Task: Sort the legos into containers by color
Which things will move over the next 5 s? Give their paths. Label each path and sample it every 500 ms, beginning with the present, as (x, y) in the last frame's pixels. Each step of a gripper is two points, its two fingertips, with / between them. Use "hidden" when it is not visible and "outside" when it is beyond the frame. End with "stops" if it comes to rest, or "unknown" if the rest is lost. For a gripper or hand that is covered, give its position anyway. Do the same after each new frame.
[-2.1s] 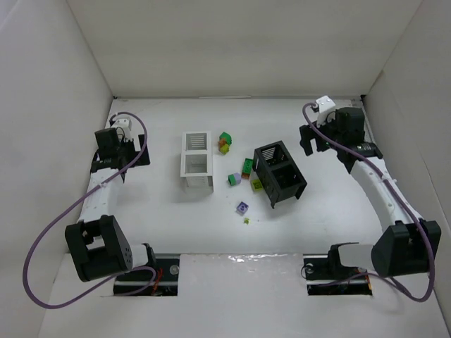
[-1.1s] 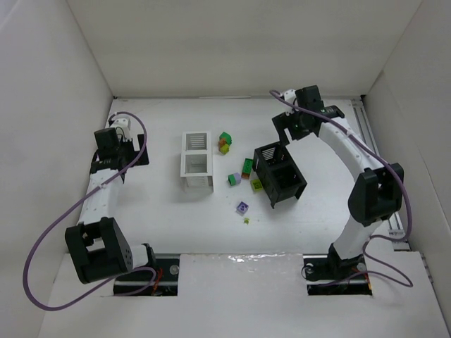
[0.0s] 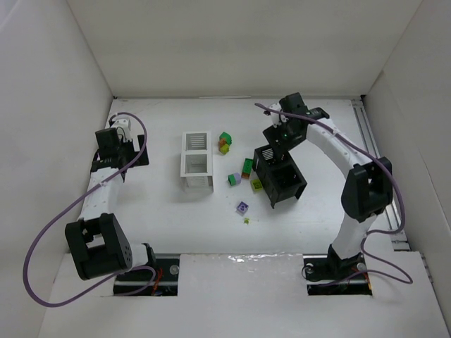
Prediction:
black two-compartment container: (280, 173) (280, 174) (286, 158) (291, 150) (293, 149) (296, 156) stops
robot's left gripper: (119, 159)/(145, 157) (119, 159)/(144, 157) (119, 159)/(144, 157) (119, 160)/(145, 157) (121, 158)/(146, 156) (122, 155)/(147, 153) (123, 153)/(149, 152) (124, 153)/(150, 153) (125, 154)/(150, 154) (123, 153)/(149, 153) (115, 150)/(142, 151)
robot's right gripper: (276, 155)/(289, 146) (282, 162)/(285, 160) (293, 149)/(297, 148) (302, 139)/(305, 139) (302, 140)/(305, 140) (304, 150)/(308, 150) (294, 137)/(312, 138) (265, 127)/(277, 112) (260, 187)/(260, 173) (250, 188)/(258, 177) (251, 187)/(262, 180)

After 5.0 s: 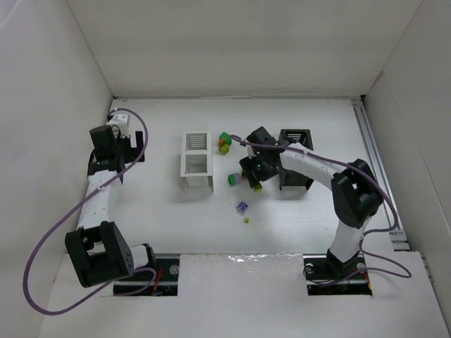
lime square brick: (256, 185) (256, 185) (256, 185) (257, 186) hidden (291, 106) hidden (299, 139) hidden hidden hidden
robot's left gripper: (113, 150)/(140, 150) (105, 148)/(134, 147) (107, 154)/(135, 151) (109, 153)/(137, 150) (112, 153)/(139, 151) (127, 139)/(152, 141) (131, 139)/(155, 140) (130, 139)/(155, 140) (128, 141)/(153, 142) (129, 148)/(154, 149) (128, 149)/(153, 150)
robot's right gripper: (252, 186)/(264, 180) (250, 179)/(265, 174) (248, 184)/(262, 178) (252, 187)/(261, 184) (248, 169)/(255, 166) (293, 112)/(301, 111) (299, 132)/(307, 131) (291, 138)/(307, 133) (281, 197)/(282, 183) (263, 229)/(262, 223) (250, 230)/(250, 222)

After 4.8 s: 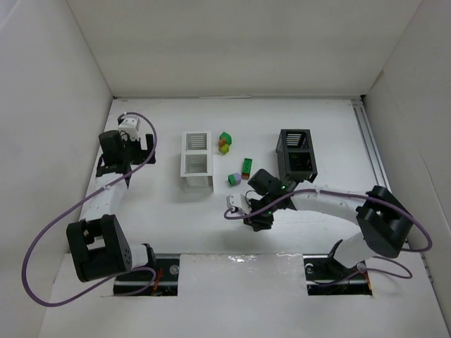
robot's left gripper: (129, 149)/(154, 151) (126, 149)/(151, 151) (124, 149)/(149, 151) (123, 149)/(148, 152) (125, 146)/(150, 148) (126, 125)/(151, 125) (128, 125)/(152, 126) (129, 125)/(153, 125) (130, 125)/(155, 125) (131, 125)/(156, 125) (134, 125)/(158, 128)
robot's right gripper: (254, 231)/(253, 222) (244, 225)/(245, 216) (242, 223)/(242, 214) (240, 224)/(240, 220) (231, 170)/(233, 166) (278, 125)/(281, 124) (286, 138)/(289, 137) (289, 140)/(292, 139) (292, 138)/(295, 137) (292, 139)/(295, 139) (290, 142)/(296, 140)

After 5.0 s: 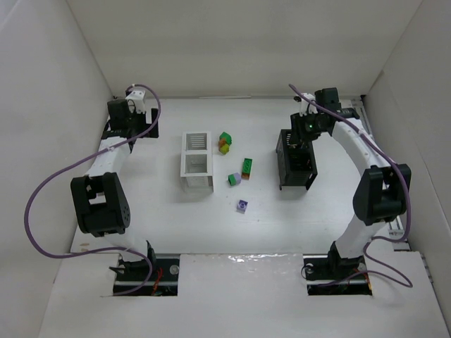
lime square brick: (224, 149) (224, 149) (224, 149) (224, 149) (224, 149) (224, 149) (224, 149) (224, 148) (227, 144) (233, 135) (239, 128)
orange square brick: (222, 143) (222, 143) (222, 143) (222, 143) (222, 143) (222, 143) (222, 143) (221, 142) hidden hidden (231, 124)
robot's left gripper: (134, 125)/(158, 128) (155, 106)/(176, 118) (218, 82)/(232, 96) (227, 121)/(236, 136) (223, 130)/(230, 142) (224, 137)/(228, 146) (222, 138)/(226, 147) (221, 142)/(222, 145) (228, 145)/(229, 147) (213, 113)/(215, 113) (228, 124)/(229, 124)
robot's right gripper: (290, 142)/(296, 140) (262, 122)/(267, 115) (272, 137)/(276, 130) (285, 137)/(290, 131) (287, 141)/(292, 136) (290, 141)/(296, 135) (291, 140)/(296, 135) (291, 140)/(297, 135) (290, 140)/(295, 136) (273, 140)/(284, 126) (255, 143)/(264, 127)

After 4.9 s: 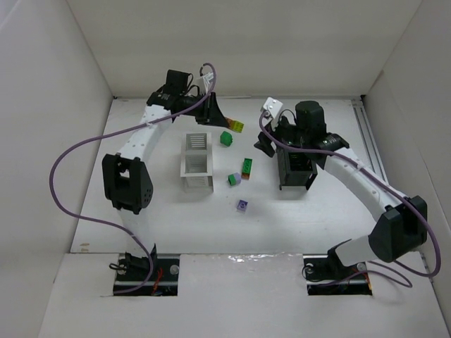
lime square brick: (237, 127) (248, 133) (249, 134) (250, 134) (250, 134) hidden hidden hidden hidden hidden hidden
orange square brick: (230, 123) (240, 129) (242, 130) (243, 130) (243, 130) (239, 128) (229, 120) (225, 113) (227, 112) (246, 120) (282, 145)
robot's left gripper: (227, 124)/(229, 124) (237, 130)/(239, 130) (241, 132)/(242, 132) (242, 132)/(244, 132) (245, 134)/(247, 134) (246, 134)/(247, 134) (217, 119)/(220, 119) (219, 112)/(222, 112) (223, 112)/(225, 112) (233, 116)/(235, 117) (279, 144)/(281, 146)
robot's right gripper: (254, 144)/(264, 127) (253, 144)/(261, 127) (249, 143)/(255, 125) (248, 140)/(252, 129) (246, 141)/(250, 131) (250, 141)/(254, 131) (267, 136)/(272, 127) (287, 135)/(293, 130) (290, 140)/(296, 136) (290, 136)/(300, 128) (341, 120)/(357, 116)

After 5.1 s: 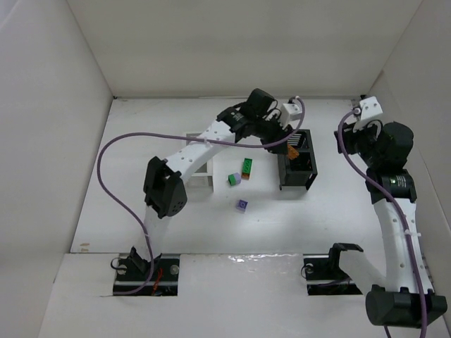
long green and orange brick stack: (247, 168) (247, 168) (247, 168) (247, 168) (247, 168) (247, 168) (247, 168) (248, 169) (249, 166) (248, 132) (262, 128)
robot's left gripper: (287, 150)/(288, 152) (289, 154)/(290, 157) (288, 148)/(297, 162) (248, 116)/(259, 120) (247, 151)/(255, 153) (243, 159)/(253, 161) (243, 164)/(254, 167) (246, 166)/(251, 167) (251, 164)/(256, 165) (248, 125)/(249, 123) (262, 123)/(262, 122)
robot's right gripper: (335, 130)/(351, 125) (324, 150)/(339, 142) (322, 153)/(338, 144) (317, 153)/(334, 145) (314, 151)/(330, 143) (314, 151)/(330, 143) (313, 152)/(329, 144) (313, 152)/(329, 145) (305, 156)/(318, 147) (289, 155)/(292, 150) (286, 145)/(284, 136)

